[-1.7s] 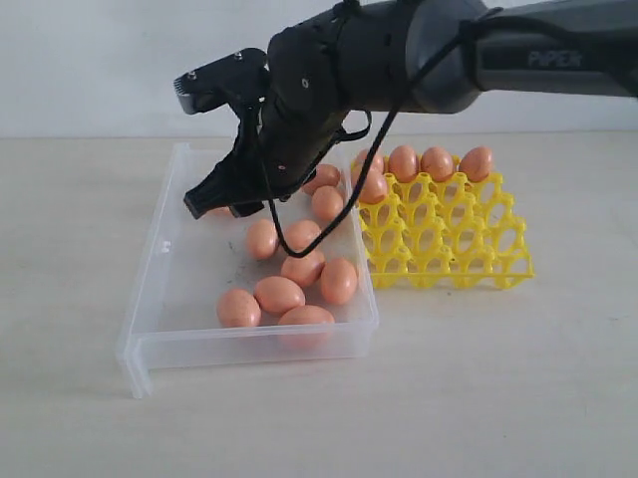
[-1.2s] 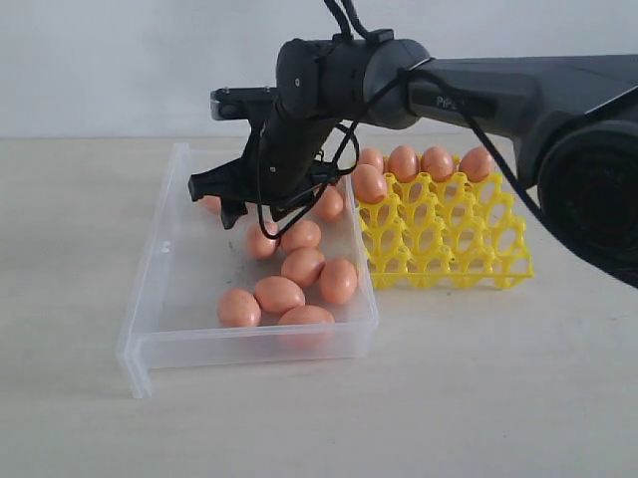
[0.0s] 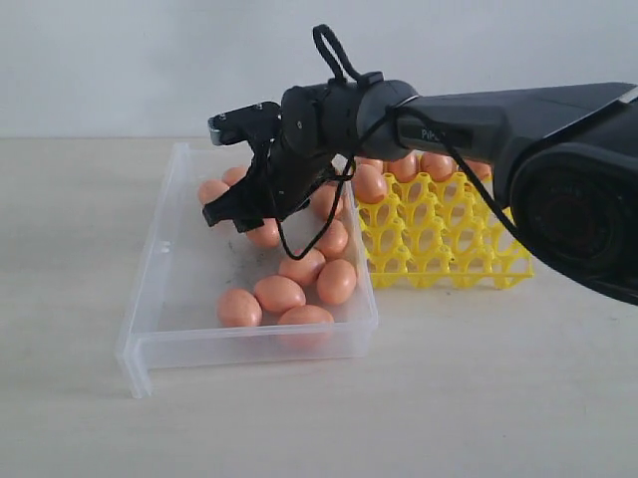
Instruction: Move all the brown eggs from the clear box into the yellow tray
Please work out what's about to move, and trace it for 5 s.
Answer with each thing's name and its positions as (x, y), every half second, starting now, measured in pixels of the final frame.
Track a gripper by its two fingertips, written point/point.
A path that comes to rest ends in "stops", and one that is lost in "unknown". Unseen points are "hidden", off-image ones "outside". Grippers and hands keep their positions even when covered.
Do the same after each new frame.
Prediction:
brown egg: (262, 230) (253, 213) (244, 197) hidden hidden hidden hidden (398, 115) (413, 154) (409, 168) (409, 178)
robot's right gripper: (235, 223)/(263, 212) (245, 204)/(269, 184) (229, 221)/(239, 188) (212, 191)/(239, 175) (134, 203)/(153, 178) (249, 146)/(269, 117) (212, 126)/(249, 107) (359, 100)/(384, 91) (400, 149)/(420, 145) (394, 164)/(413, 158) (397, 161)/(418, 153)

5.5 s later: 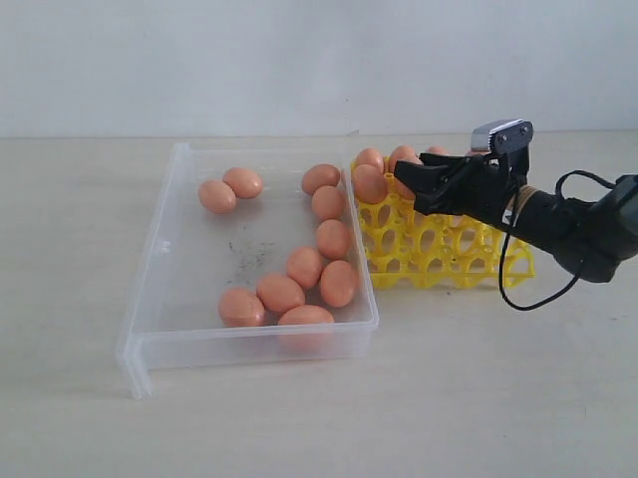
robot's right gripper: (395, 169)/(415, 162) (387, 173)/(413, 163) (413, 114)/(440, 107) (279, 189)/(299, 168) (175, 123)/(212, 99) (221, 173)/(246, 171) (257, 235)/(267, 223) (333, 173)/(333, 172) (137, 284)/(140, 282) (289, 155)/(289, 154) (315, 227)/(342, 212)

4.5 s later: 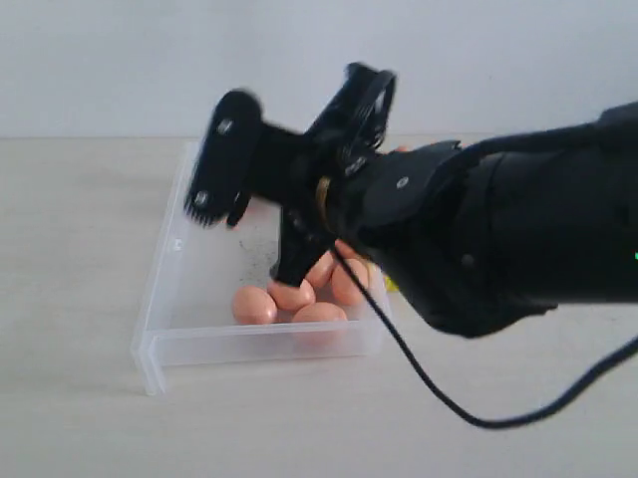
brown egg: (291, 292) (291, 292) (291, 292) (292, 291) (296, 291) (311, 284) stops
brown egg: (253, 307) (253, 307) (253, 307) (252, 304) (247, 297) (259, 280) (265, 279) (266, 275) (267, 274) (266, 273) (260, 271)
brown egg: (315, 265) (315, 265) (315, 265) (317, 263) (322, 260) (326, 254) stops
robot's right gripper: (289, 155)/(289, 154) (315, 227)/(342, 212) (286, 255)/(310, 229) (280, 297)/(306, 256) (277, 308)/(299, 261) (274, 296)/(301, 254) (277, 283)/(319, 254) (276, 284)/(321, 258) (276, 280)/(319, 258) (283, 268)/(306, 257) (284, 268)/(298, 259)

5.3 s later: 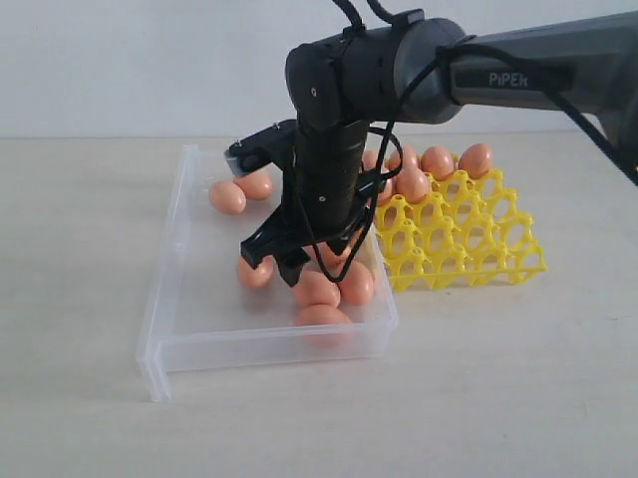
brown egg: (413, 184) (413, 184) (413, 184) (413, 184) hidden (413, 184) (413, 184) (413, 184) (402, 182) (397, 180) (395, 178)
brown egg: (316, 290) (318, 289) (307, 273) (291, 184) (422, 135) (470, 137) (453, 167) (458, 171) (445, 172) (439, 171) (433, 173)
brown egg: (254, 269) hidden (261, 255) (230, 246) (250, 238) (282, 225) (304, 215) (306, 214) (293, 215) stops
brown egg: hidden hidden (345, 226) hidden (342, 225) (342, 225) (342, 225) (342, 225) (331, 226) (325, 226) (325, 226)
brown egg: (331, 249) (331, 249) (331, 249) (331, 249) (329, 249) (329, 249) (329, 249) (329, 249) (314, 251) (308, 251) (308, 251)
clear plastic box: (269, 261) (269, 261) (269, 261) (269, 261) (269, 261) (269, 261) (269, 261) (269, 261) (254, 260) (246, 260) (246, 260)
robot's right gripper: (281, 273)/(323, 245) (290, 303)/(326, 270) (282, 292)/(309, 270) (263, 203)/(294, 183) (392, 155)/(423, 139) (429, 169)/(448, 160) (427, 177)/(445, 169) (434, 179)/(454, 171) (416, 180)/(436, 171) (416, 179)/(437, 172) (405, 180)/(437, 167)

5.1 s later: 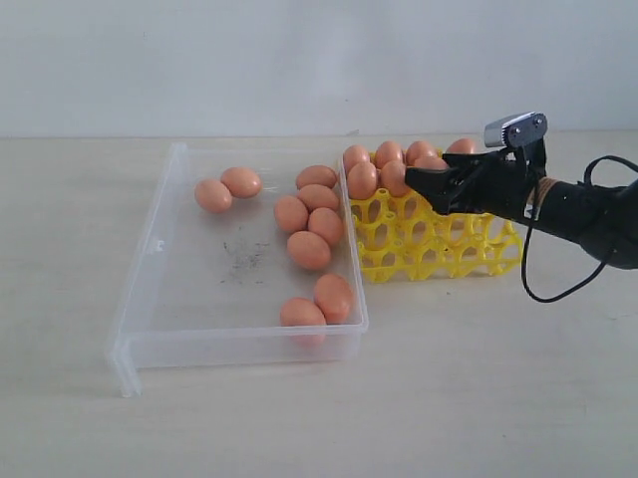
robot's right gripper: (405, 175)/(438, 162) (408, 141)/(439, 128) (416, 133)/(417, 133) (260, 170)/(289, 147) (231, 149)/(237, 142) (191, 156)/(191, 156) (52, 124)/(52, 124) outside (205, 112)/(205, 112) (295, 220)/(305, 214) (268, 189)/(300, 173)

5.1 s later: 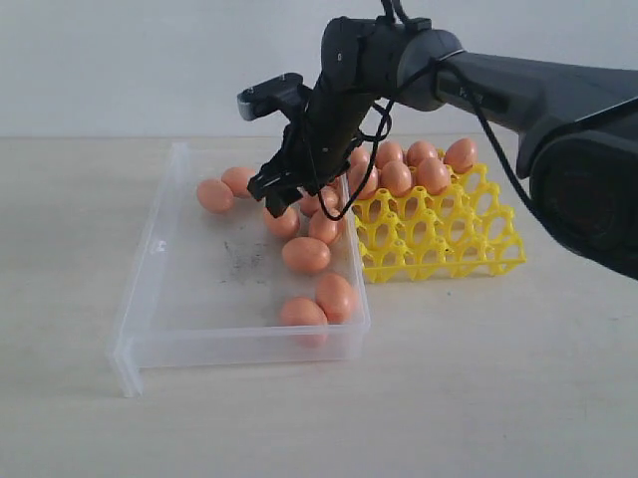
brown egg: (281, 219) (285, 218) (290, 215) (293, 213) hidden (225, 189) (238, 110) hidden (513, 108) (481, 152) (464, 155)
brown egg: (305, 255) (305, 255) (310, 251) (314, 247) (317, 245) (322, 246) stops
robot's right gripper: (269, 204)/(302, 186) (250, 217)/(283, 196) (263, 226)/(295, 204) (269, 210)/(294, 193) (273, 229)/(288, 204) (153, 169)/(169, 139) (220, 129)/(242, 99) (401, 38)/(443, 19) (486, 134)/(509, 131) (467, 158)/(486, 154) (449, 162)/(470, 155)

